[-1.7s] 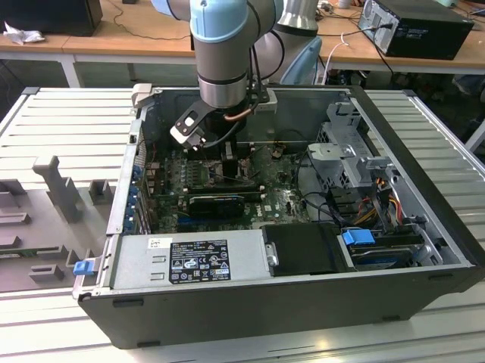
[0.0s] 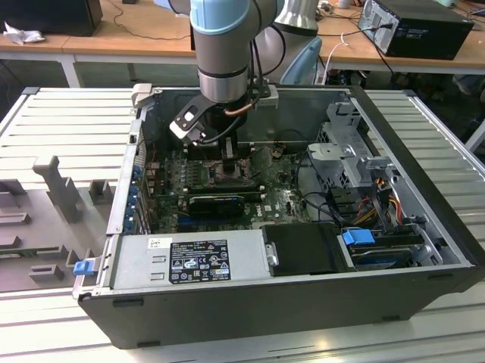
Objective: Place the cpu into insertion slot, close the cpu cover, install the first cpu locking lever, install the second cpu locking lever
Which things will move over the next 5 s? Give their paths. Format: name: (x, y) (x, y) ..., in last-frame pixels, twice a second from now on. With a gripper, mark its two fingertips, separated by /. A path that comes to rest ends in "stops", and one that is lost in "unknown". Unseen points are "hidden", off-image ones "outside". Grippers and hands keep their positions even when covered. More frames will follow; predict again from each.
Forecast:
gripper: (229, 174)/(229, 169) (229, 171)/(229, 171) (229, 170)/(229, 169) (229, 167)/(229, 167) (231, 167)/(231, 166) (233, 167)/(233, 167) (233, 163)/(233, 163) (237, 153)/(237, 153) (247, 153)/(247, 153) (249, 153)/(249, 153) (253, 151)/(253, 150)

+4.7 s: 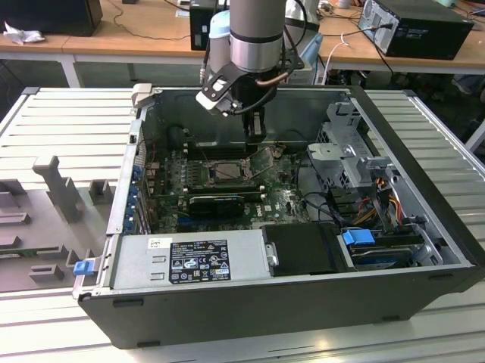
gripper: (251, 153)/(251, 152) (258, 150)/(258, 150) (265, 151)/(265, 150) (272, 152)/(272, 152) (278, 154)/(278, 153) (282, 155)/(282, 155) (282, 159)/(282, 159) (278, 160)/(278, 160) (277, 160)/(277, 160) (274, 160)/(274, 160) (272, 160)/(272, 160)

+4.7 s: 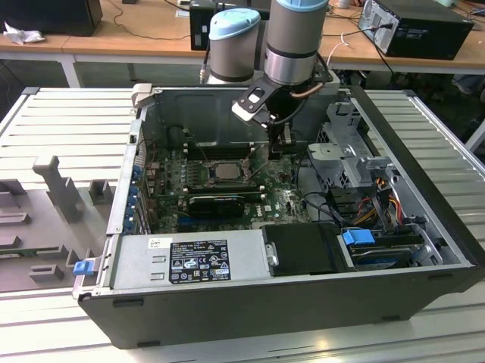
metal CPU socket cover: (257, 159) (256, 158) (255, 158) (254, 158) (252, 157) (250, 157) (249, 157) stops
gripper: (273, 160)/(273, 160) (272, 160)/(272, 160) (270, 160)/(270, 160) (267, 160)/(267, 160) (265, 160)/(265, 160) (263, 160)/(262, 160) (261, 160)/(261, 160) (259, 160)/(259, 160) stops

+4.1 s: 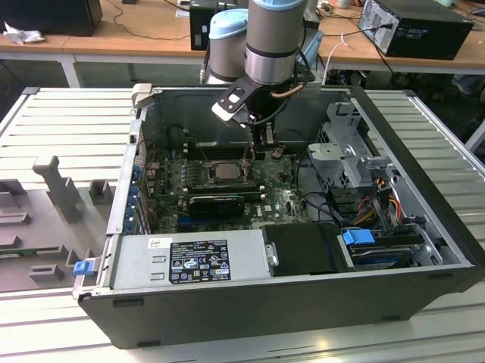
metal CPU socket cover: (247, 156) (246, 156) (246, 156) (245, 156) (243, 157) (239, 161) (236, 164) (232, 167) (228, 171) stops
gripper: (258, 160)/(258, 160) (257, 160)/(257, 160) (256, 161)/(256, 160) (254, 161)/(254, 160) (253, 161)/(253, 160) (251, 161)/(251, 160) (250, 161)/(250, 160) (248, 161)/(248, 161) (247, 164)/(247, 164) (243, 168)/(243, 167) (234, 168)/(233, 168)

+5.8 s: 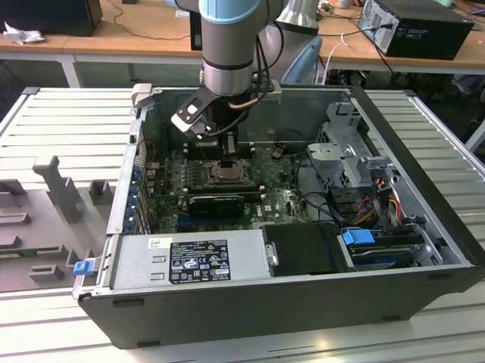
gripper: (226, 168)/(226, 168) (226, 167)/(226, 167) (226, 164)/(226, 164) (226, 161)/(226, 160) (227, 159)/(226, 159) (227, 154)/(227, 153) stops

